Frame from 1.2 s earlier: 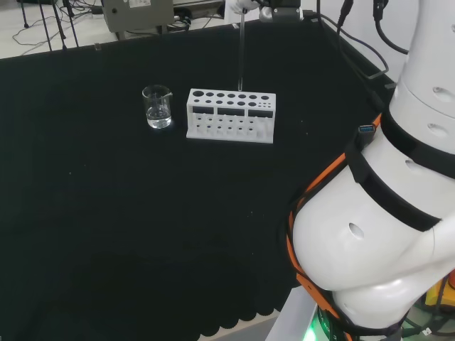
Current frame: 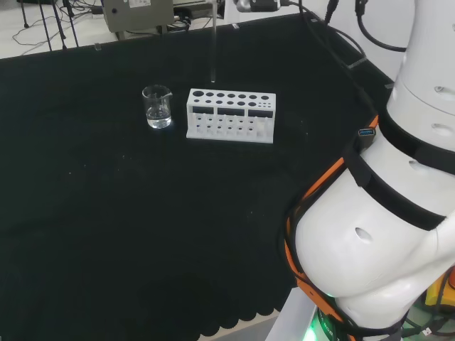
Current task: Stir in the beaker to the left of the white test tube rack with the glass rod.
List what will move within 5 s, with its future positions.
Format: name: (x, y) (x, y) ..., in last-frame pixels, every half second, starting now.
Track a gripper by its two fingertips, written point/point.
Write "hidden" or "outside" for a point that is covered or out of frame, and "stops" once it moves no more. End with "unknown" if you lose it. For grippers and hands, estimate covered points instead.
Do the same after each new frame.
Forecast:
glass rod: (214, 38) (193, 34) (173, 30) (159, 33) (154, 47) (156, 55) (160, 63) (165, 69) (163, 80) (160, 81) (161, 75)
robot gripper: outside outside outside outside (148, 4)/(156, 1) (150, 12)/(159, 9) (155, 20)/(164, 17) (161, 27)/(170, 24) (158, 40)/(167, 36) (154, 42)/(164, 38) (154, 34)/(164, 31)

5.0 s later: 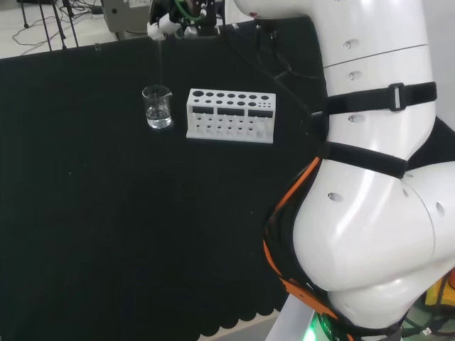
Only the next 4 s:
glass rod: (161, 75) (168, 75) (162, 82) (163, 81) (164, 80) (162, 80) (153, 80) (152, 75) (159, 68)
robot gripper: (154, 34)/(164, 31) (167, 35)/(176, 31) (157, 43)/(166, 38) (158, 41)/(167, 37) (160, 40)/(169, 36) (156, 39)/(166, 36) (146, 39)/(155, 36) (144, 33)/(154, 29) (152, 26)/(161, 21)

